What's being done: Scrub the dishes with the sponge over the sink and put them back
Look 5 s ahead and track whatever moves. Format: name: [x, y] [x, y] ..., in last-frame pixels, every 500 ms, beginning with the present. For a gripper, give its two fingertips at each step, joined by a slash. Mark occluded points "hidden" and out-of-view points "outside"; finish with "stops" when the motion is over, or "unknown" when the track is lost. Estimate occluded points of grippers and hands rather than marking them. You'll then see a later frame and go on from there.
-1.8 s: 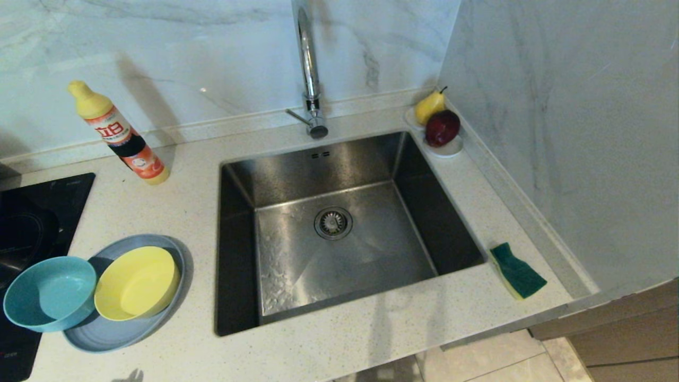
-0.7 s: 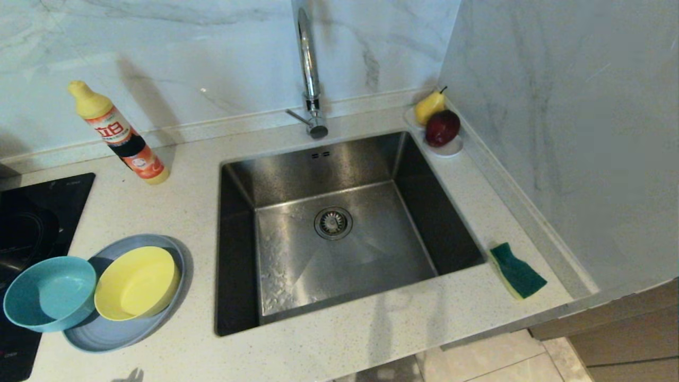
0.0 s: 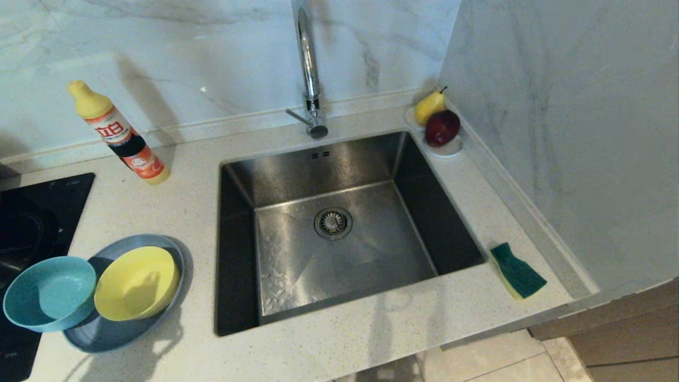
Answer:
yellow dish soap bottle: [121, 134] [121, 134] [121, 134] [121, 134] [121, 134] [121, 134] [120, 132] [119, 129] [119, 124] [120, 120] [113, 114]
robot's left gripper: outside [10, 146]/[12, 146] [125, 159]/[126, 159] [139, 166]/[151, 162] [126, 159]/[163, 146] [113, 167]/[159, 150] [114, 166]/[160, 147] [122, 161]/[167, 143] [113, 148]/[155, 131] [124, 143]/[145, 134] [120, 139]/[142, 130]

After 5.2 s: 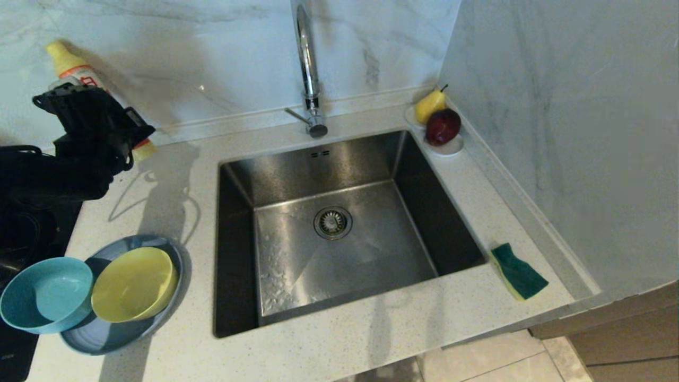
yellow dish soap bottle: [102, 101] [66, 51] [13, 6] hidden hidden hidden [373, 2] [440, 31] [491, 88] [510, 141] [511, 174]
robot's left gripper: [107, 126]/[129, 116] [68, 78]/[95, 64] outside outside outside outside outside [432, 38]/[477, 54] [457, 112]/[494, 132] [471, 154]/[503, 177] [472, 180]/[496, 208]

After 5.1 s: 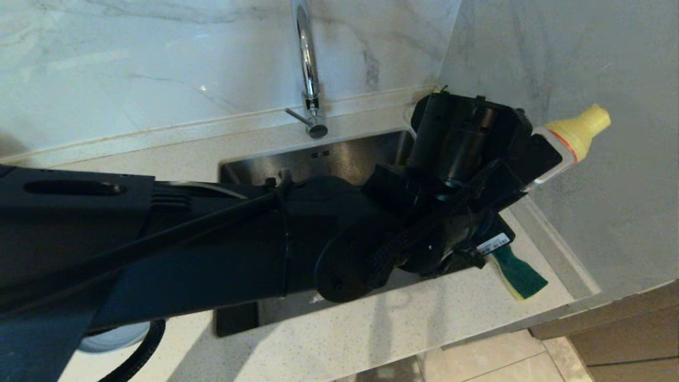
yellow dish soap bottle: [511, 178] [498, 203] [488, 212] [477, 219] [470, 227] [467, 241] [462, 252] [459, 259] stops
robot's left gripper: [470, 183]/[493, 212] [461, 200]/[476, 231] [458, 199]/[464, 232] [452, 203]/[453, 234] [446, 212]/[445, 242] [448, 224]/[447, 252] [439, 233]/[437, 260] [434, 238]/[431, 264] [432, 241]/[430, 267] [436, 236]/[434, 262] [432, 228]/[429, 254]

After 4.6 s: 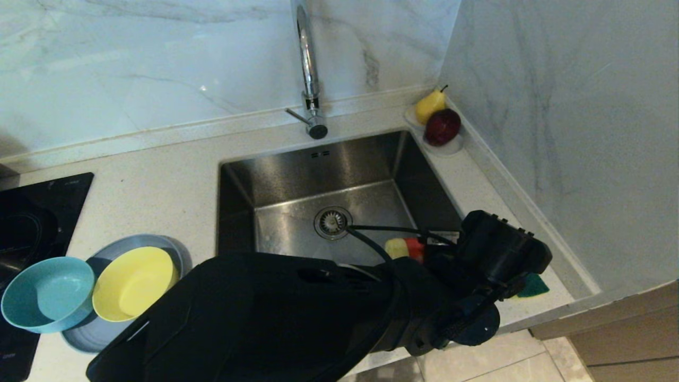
yellow dish soap bottle: [459, 259] [461, 261] [462, 264] [464, 266] [474, 255] [484, 245] [500, 230] [519, 196] [512, 119] [466, 28] hidden
robot's left gripper: [434, 232]/[433, 258] [432, 229]/[429, 254] [433, 231]/[430, 257] [438, 238]/[434, 263] [439, 239]/[436, 264] [446, 233]/[448, 260] [465, 221]/[477, 250] [484, 200]/[510, 227] [493, 130]/[530, 153] [452, 35]/[498, 46] outside

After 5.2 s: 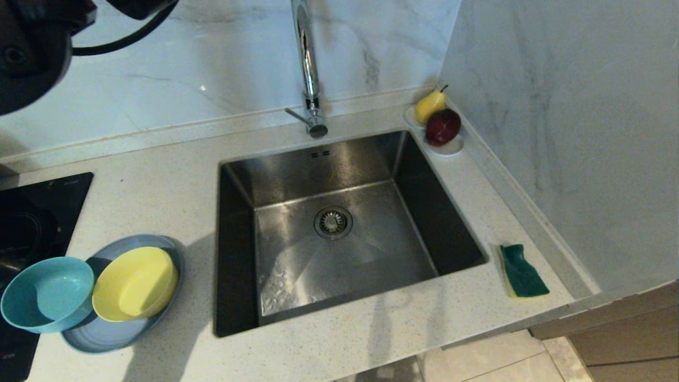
yellow dish soap bottle: hidden hidden hidden [4, 3] [32, 76] [58, 100] [103, 115] [139, 126] [142, 119] [148, 118] [148, 117]
robot's left gripper: outside outside outside outside [37, 97]/[75, 84] [58, 124]/[92, 111] [92, 131]/[122, 120] [131, 148]/[157, 141] [133, 139]/[159, 132] [136, 136]/[161, 129] [136, 132]/[160, 124]

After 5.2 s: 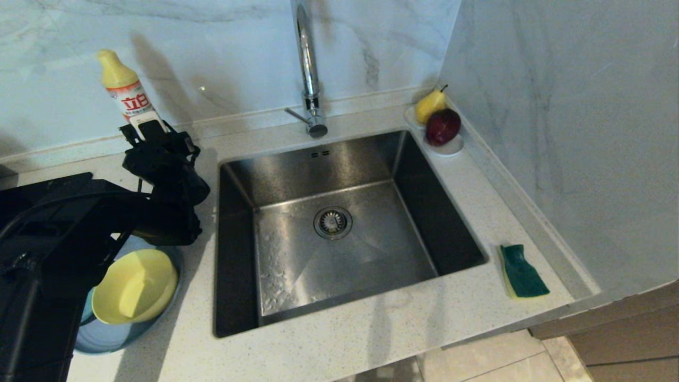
robot's left gripper: [135, 131]/[159, 123] [135, 131]/[160, 124] [137, 137]/[166, 129] [127, 137]/[170, 124] [103, 117]/[156, 101] [30, 50]/[101, 25] outside outside [70, 252]/[70, 252] [183, 188]/[184, 187] [268, 137]/[268, 137]

